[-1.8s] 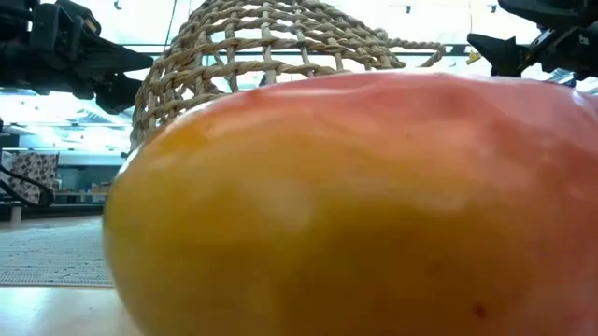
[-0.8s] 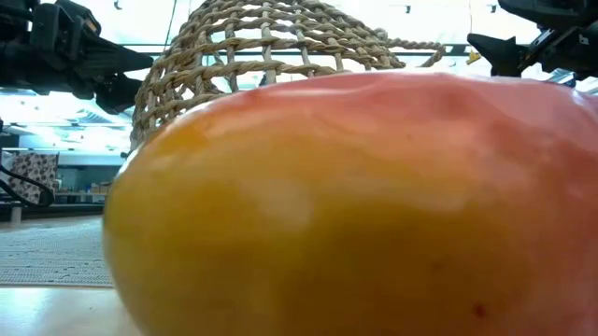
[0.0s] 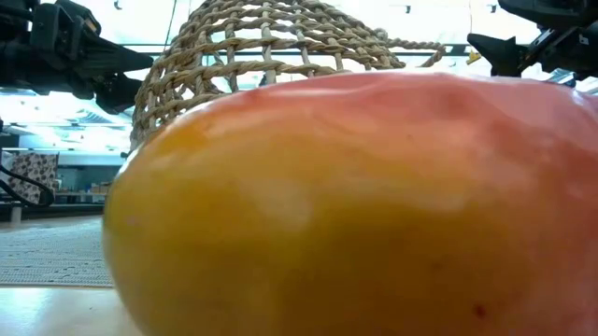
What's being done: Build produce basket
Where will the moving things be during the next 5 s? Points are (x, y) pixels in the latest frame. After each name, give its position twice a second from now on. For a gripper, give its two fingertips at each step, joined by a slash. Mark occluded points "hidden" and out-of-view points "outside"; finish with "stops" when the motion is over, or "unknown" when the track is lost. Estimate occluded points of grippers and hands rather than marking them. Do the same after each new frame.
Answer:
robot's left gripper: (167, 89)/(155, 67) (167, 89)/(155, 67) (167, 89)/(155, 67) (167, 89)/(155, 67) (169, 85)/(157, 44) (169, 86)/(170, 61) (177, 123)/(194, 109) (193, 139)/(212, 126) (190, 140)/(210, 129) (182, 125)/(205, 122) (205, 142)/(225, 142)

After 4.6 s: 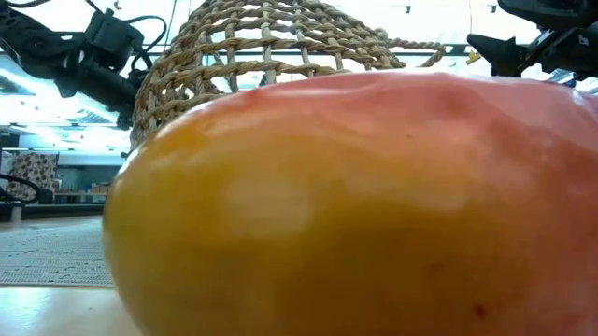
green cucumber: hidden hidden hidden hidden hidden hidden hidden hidden (274, 64) (264, 20) hidden
robot's left gripper: (177, 124)/(200, 123) (217, 148)/(236, 146) (258, 177)/(272, 171) (272, 188)/(280, 186) (260, 206)/(272, 211) (262, 207)/(270, 212) (262, 205)/(266, 208) (266, 141)/(269, 143) (276, 52)/(279, 58) (300, 1)/(298, 17) outside

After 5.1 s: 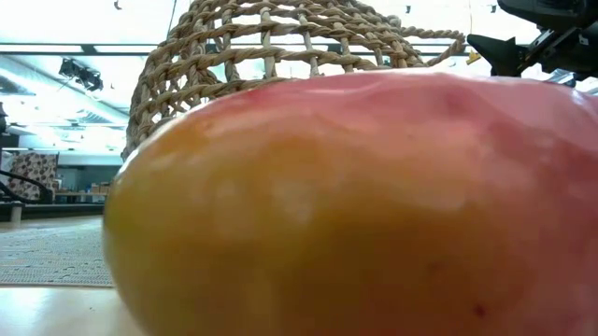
green cucumber: hidden hidden hidden hidden (290, 2) (299, 19) (304, 26) (309, 27) (309, 27) hidden hidden
robot's left gripper: outside outside outside (305, 11)/outside (286, 14)/(284, 20) outside/(290, 10) outside/(292, 2) outside/(290, 1) outside (309, 27)/(306, 27) (313, 71)/(308, 68)

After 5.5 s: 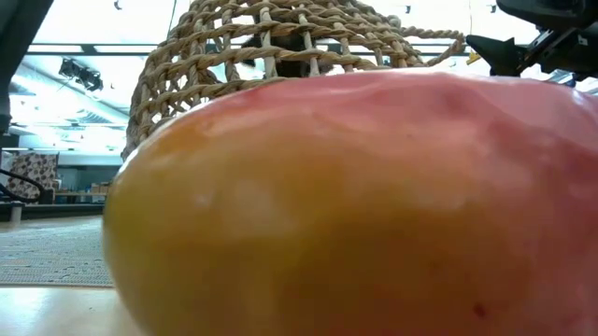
woven basket: (284, 119) (284, 119) (284, 119) (284, 119) (284, 119) (289, 113) (297, 107) stops
robot's left gripper: (319, 120)/(310, 121) (319, 150)/(304, 152) (313, 104)/(304, 105) (293, 108)/(304, 105) (274, 161)/(274, 164) (290, 168)/(275, 171) (307, 164)/(293, 168) (311, 182)/(304, 185) (305, 187)/(301, 187) (303, 187)/(299, 187) (299, 156)/(295, 156)

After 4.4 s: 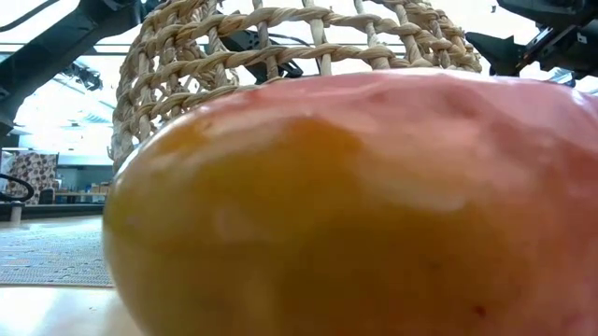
robot's left gripper: (304, 188)/(299, 188) (300, 164)/(295, 165) (315, 92)/(314, 93) outside outside outside outside outside outside outside outside

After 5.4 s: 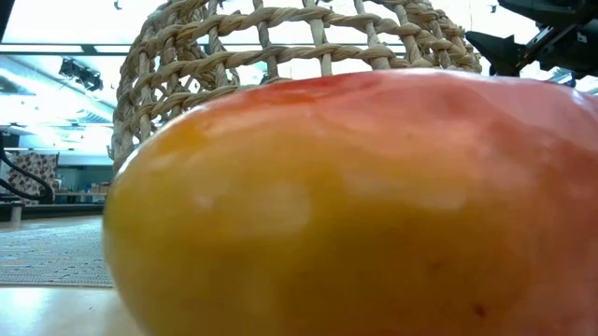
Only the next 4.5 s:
robot's left gripper: outside outside (353, 26)/(328, 42) (342, 103)/(311, 110) (321, 136)/(292, 137) (313, 140)/(294, 141) (304, 113)/(290, 119) (288, 56)/(294, 50) outside outside

